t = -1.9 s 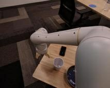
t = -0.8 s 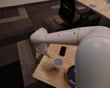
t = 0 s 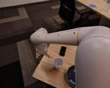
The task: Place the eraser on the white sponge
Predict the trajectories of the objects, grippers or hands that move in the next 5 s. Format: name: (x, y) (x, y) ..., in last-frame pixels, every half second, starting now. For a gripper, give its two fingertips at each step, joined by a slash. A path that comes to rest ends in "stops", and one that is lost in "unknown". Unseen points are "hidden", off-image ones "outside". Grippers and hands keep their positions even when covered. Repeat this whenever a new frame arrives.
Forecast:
robot's right gripper: (39, 58)/(49, 57) (39, 58)/(49, 57) (39, 58)/(49, 57) (40, 58)/(50, 57) (45, 57)/(56, 56) (57, 53)/(67, 53) (58, 53)/(68, 52) (59, 52)/(69, 53) (62, 51)/(72, 52) (60, 50)/(69, 51) (58, 50)/(67, 50)

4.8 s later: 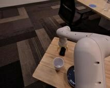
black eraser: (63, 51) (63, 51) (63, 51) (64, 51) (67, 51) (69, 50) (75, 51) (78, 51) (82, 51) (83, 51) (82, 52)
robot's right gripper: (58, 50)/(67, 50) (58, 50)/(67, 50) (58, 50)/(67, 49) (58, 50)/(66, 50) (61, 50)/(64, 50) (70, 48)/(71, 48) (75, 48)/(76, 48) (78, 49)/(78, 49) (82, 49)/(83, 49) (83, 49)/(84, 50) (82, 50)/(83, 50)

